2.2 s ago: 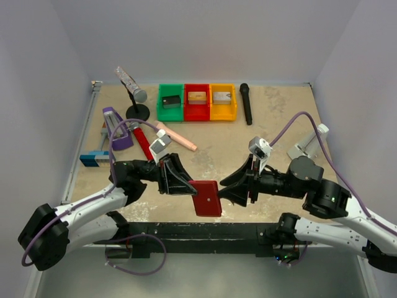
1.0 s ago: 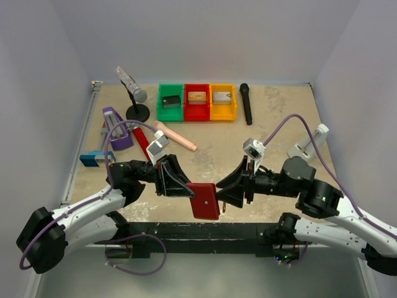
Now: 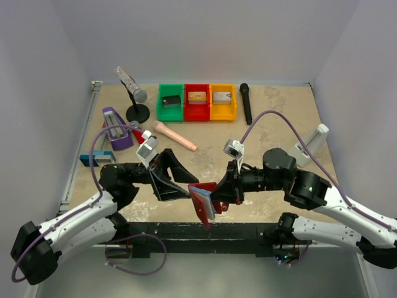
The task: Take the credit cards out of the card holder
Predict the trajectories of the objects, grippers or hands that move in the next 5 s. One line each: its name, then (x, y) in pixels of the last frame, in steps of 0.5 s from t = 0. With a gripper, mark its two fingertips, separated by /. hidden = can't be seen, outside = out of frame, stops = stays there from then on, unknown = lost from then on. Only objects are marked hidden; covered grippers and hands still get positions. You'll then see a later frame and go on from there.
red card holder: (207, 201) (206, 193) (205, 186) (202, 182) stops
robot's left gripper: (198, 181)/(190, 193) (196, 168)/(195, 179) (194, 172)/(192, 183) (192, 175)/(186, 188) (189, 179)/(183, 191) (188, 183)/(185, 190) (189, 181)/(187, 188) (188, 181)/(187, 186) (186, 180)/(185, 186) (184, 181)/(184, 183) (186, 178)/(186, 180)
robot's right gripper: (208, 196)/(208, 196) (215, 188)/(215, 188) (215, 184)/(215, 184) (214, 180)/(214, 180) (211, 177)/(211, 177) (211, 177)/(211, 177) (212, 179)/(212, 179) stops

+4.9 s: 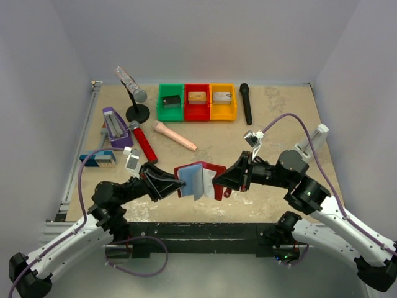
red card holder: (200, 181) (200, 173) (198, 175) (196, 175) (198, 177) (198, 175) (201, 181) (201, 186) (201, 190) (200, 195) (201, 195)
robot's left gripper: (185, 180)/(185, 181) (184, 169)/(185, 170) (186, 172)/(187, 173) (182, 171)/(184, 172) (178, 170)/(181, 172) (180, 170)/(183, 172) (163, 167)/(174, 175) (173, 173)/(175, 191) (181, 182)/(178, 198) (178, 189)/(177, 195) (180, 192)/(180, 194)
robot's right gripper: (213, 180)/(213, 179) (210, 183)/(216, 174) (201, 177)/(210, 171) (204, 173)/(204, 173) (205, 175)/(205, 175) (205, 176)/(205, 176) (208, 182)/(208, 182) (211, 190)/(211, 190) (214, 193)/(214, 193) stops

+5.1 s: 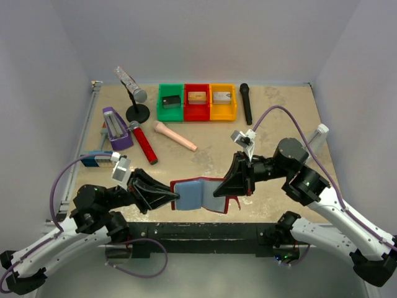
red card holder: (201, 195) (200, 173) (193, 172) (193, 172) (193, 172) (193, 173) (194, 176) (195, 180) (197, 182) (198, 184) (196, 185)
robot's left gripper: (180, 192)/(180, 194) (184, 168)/(185, 169) (180, 166)/(181, 166) (181, 166)/(182, 167) (181, 167)/(182, 168) (181, 167)/(182, 167) (179, 169)/(180, 170) (182, 176)/(183, 176) (184, 177)/(185, 177) (173, 177)/(177, 177) (159, 178)/(163, 178)
robot's right gripper: (214, 193)/(214, 193) (208, 186)/(208, 175) (200, 171)/(201, 170) (201, 171)/(201, 171) (201, 170)/(201, 170) (201, 170)/(201, 170) (204, 172)/(206, 171) (208, 180)/(214, 177) (210, 180)/(211, 180) (208, 182)/(208, 182) (204, 185)/(204, 185)

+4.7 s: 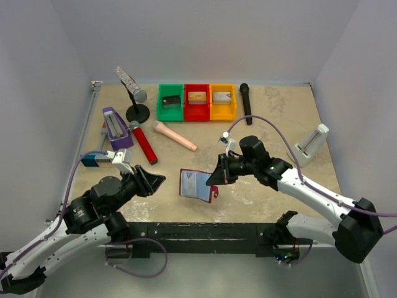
robot's left gripper: (159, 176)/(165, 176) (167, 182)/(170, 182) (183, 184)/(184, 184) (186, 184)/(188, 184) (186, 183)/(187, 183) (181, 182)/(183, 182) (178, 186)/(179, 186) (178, 191)/(179, 191) (181, 189)/(181, 189) stops
robot's right gripper: (207, 183)/(207, 183) (203, 184)/(203, 184) (203, 181)/(203, 181) (207, 186)/(208, 186) (209, 183)/(217, 182) (205, 176)/(208, 175) (195, 189)/(197, 189) (197, 191)/(201, 191) (200, 189)/(204, 189) (198, 185)/(204, 186) (195, 186)/(201, 187)

